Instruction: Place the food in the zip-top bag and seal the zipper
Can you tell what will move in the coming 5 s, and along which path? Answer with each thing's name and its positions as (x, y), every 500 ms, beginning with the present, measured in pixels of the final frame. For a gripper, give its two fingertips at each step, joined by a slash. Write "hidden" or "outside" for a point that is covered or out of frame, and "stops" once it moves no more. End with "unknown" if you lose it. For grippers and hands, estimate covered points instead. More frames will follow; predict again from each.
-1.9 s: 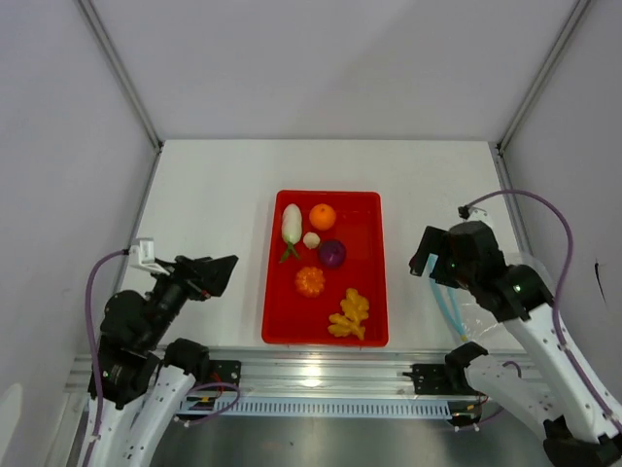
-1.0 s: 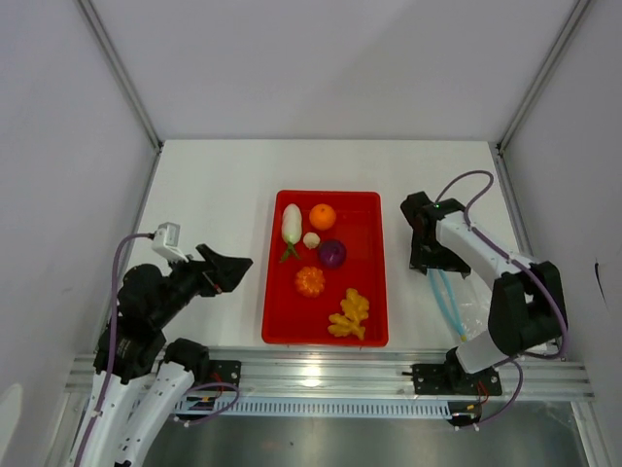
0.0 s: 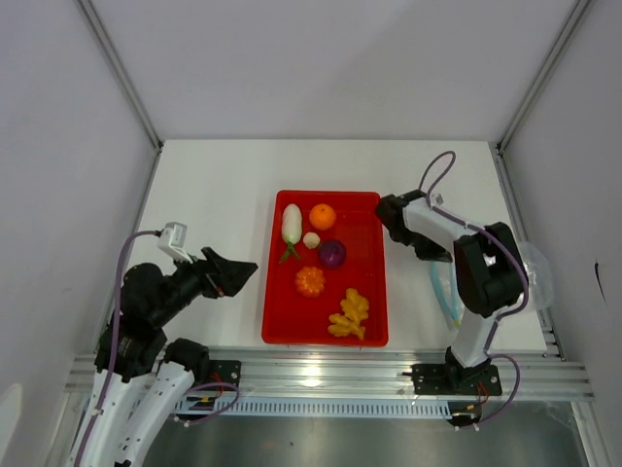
clear zip-top bag: (492, 283) (366, 210) (333, 236) (316, 249) (306, 252) (255, 249) (223, 253) (233, 273) (233, 279) (229, 279) (226, 285)
robot's left gripper: (232, 263)/(255, 263) (249, 255)/(270, 258) (257, 251)/(277, 255) (267, 246)/(288, 248) (277, 237)/(278, 237) (231, 227)/(231, 227) (205, 238)/(205, 238) (225, 254)/(225, 254) (230, 256)/(230, 256) (228, 258)/(228, 258) (230, 263)/(230, 263)
robot's right gripper: (451, 259)/(451, 259) (370, 191)/(370, 191) (318, 221)/(318, 221) (301, 234)/(301, 234) (295, 236)/(295, 236) (286, 236)/(315, 224) (310, 254)/(338, 242) (293, 287)/(317, 275) (289, 290)/(312, 277) stops

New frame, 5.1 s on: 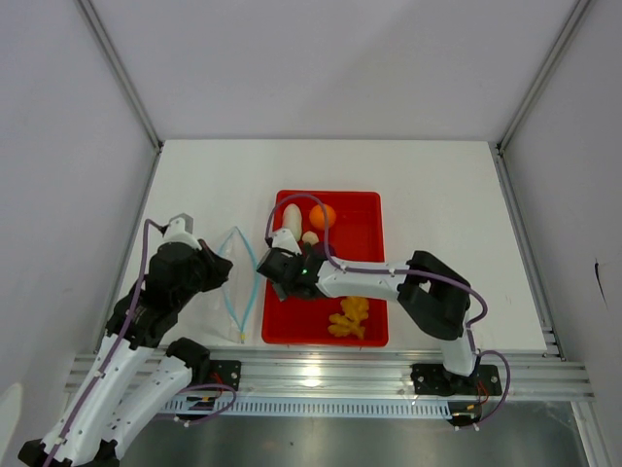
clear zip-top bag: (225, 286) (224, 288) (226, 286) (238, 286) (239, 284) (247, 277) (248, 275) (251, 277) (252, 277) (247, 271) (243, 279)
small orange pumpkin: hidden hidden (290, 263) (264, 282) (255, 288) (256, 280) (257, 283) (252, 289) (252, 288) (248, 290) (249, 298)
robot's left gripper: (230, 263)/(230, 263) (232, 265)/(232, 265) (238, 263)/(238, 263) (250, 262)/(250, 262) (254, 260)/(254, 260) (251, 256)/(251, 256) (249, 260)/(249, 260) (247, 259)/(247, 259) (245, 258)/(245, 258) (233, 257)/(233, 257) (228, 267)/(228, 267)
robot's right gripper: (287, 286)/(312, 273) (299, 282)/(321, 272) (284, 280)/(307, 265) (262, 304)/(274, 284) (251, 304)/(264, 287) (248, 295)/(268, 284) (244, 291)/(272, 276) (255, 276)/(282, 260) (278, 288)/(279, 287) (272, 274)/(272, 274) (264, 282)/(264, 282)

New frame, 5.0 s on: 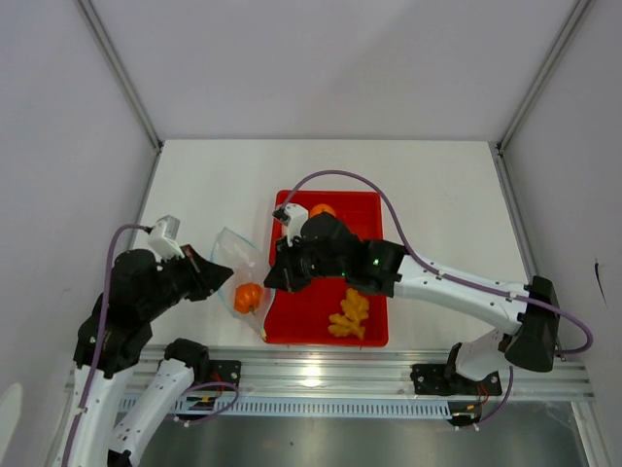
clear zip-top bag: (243, 279) (241, 278) (240, 275) (250, 276) (250, 277) (250, 279) (251, 280) (253, 281) (256, 281) stops
yellow ginger root: (350, 315) (350, 315) (350, 315) (350, 315) (353, 317) (351, 309) (346, 284) (320, 258) (284, 259) (266, 279) (264, 291)
robot's left gripper: (231, 270)/(231, 270) (232, 268)/(232, 268) (232, 258)/(232, 258) (242, 260)/(242, 260) (243, 260)/(243, 260) (243, 261)/(243, 261) (244, 263)/(244, 263) stops
robot's right gripper: (265, 283)/(265, 283) (256, 275)/(277, 263) (332, 247)/(367, 241) (332, 298)/(366, 290) (336, 314)/(368, 306) (338, 313)/(361, 307) (343, 264)/(348, 263) (323, 246)/(328, 245) (277, 248)/(281, 246) (258, 256)/(263, 254) (244, 260)/(269, 249)

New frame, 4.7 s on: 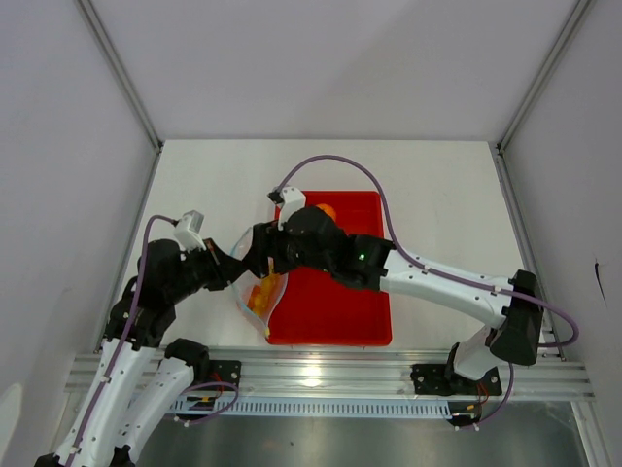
purple onion: hidden hidden (328, 254) (327, 254) (327, 254) (327, 252) (299, 250) (272, 268) (259, 296) (257, 303) (256, 304)
robot's right gripper: (243, 262)/(266, 253) (272, 237)/(298, 227) (313, 223)/(346, 220) (314, 256)/(345, 252) (310, 257)/(341, 252) (313, 256)/(340, 252) (292, 239)/(322, 227) (255, 282)/(278, 257) (244, 286)/(270, 259) (301, 217)/(335, 207) (297, 217)/(325, 213)

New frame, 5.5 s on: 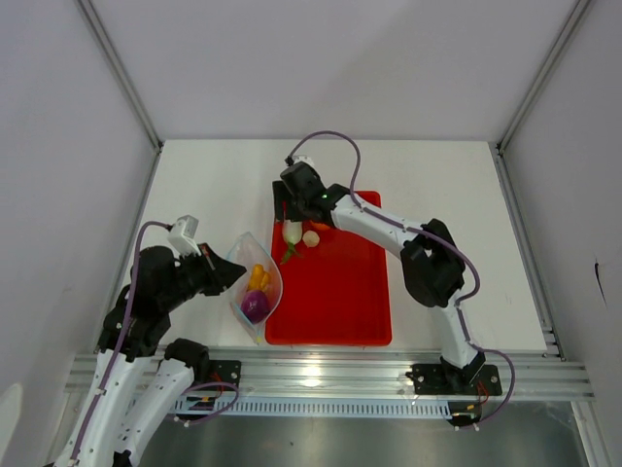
white radish with green leaves: (292, 229) (292, 229) (292, 229) (292, 229) (292, 229) (294, 229) (300, 232) (300, 239) (298, 281) (265, 295) (255, 279)
robot's right gripper: (277, 216)/(300, 214) (276, 224)/(296, 222) (275, 222)/(296, 221) (276, 224)/(299, 221) (283, 225)/(307, 222) (283, 231)/(305, 229) (288, 233)/(305, 231) (291, 240)/(309, 235) (288, 293)/(302, 283) (251, 303)/(265, 298) (245, 277)/(262, 280)

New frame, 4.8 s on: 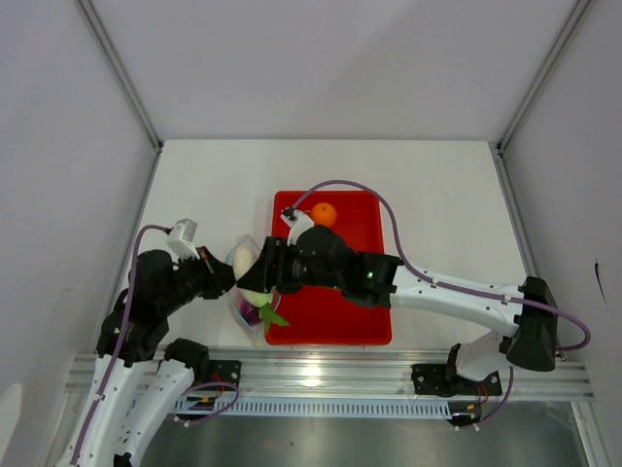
small orange pumpkin: hidden (243, 304) (233, 302) (230, 302) (229, 302) (245, 301) (230, 303) (227, 302) (230, 300) hidden hidden
white radish with green leaves: (254, 281) (258, 277) (262, 275) (262, 275) (261, 276) (270, 276) (266, 283) (261, 281) (254, 273) stops
robot's left gripper: (243, 271)/(243, 271) (244, 274)/(244, 274) (244, 277)/(244, 277) (243, 279)/(243, 279) (241, 278)/(241, 278) (239, 266)/(239, 266) (253, 279)/(253, 279) (251, 273)/(251, 273) (243, 269)/(243, 269) stops
robot's right gripper: (240, 284)/(256, 284) (250, 269)/(268, 274) (240, 263)/(273, 267) (237, 264)/(274, 262) (238, 267)/(276, 259) (296, 240)/(331, 237) (302, 251)/(332, 247) (281, 286)/(301, 279) (274, 286)/(274, 286) (263, 278)/(265, 277) (256, 271)/(286, 255)

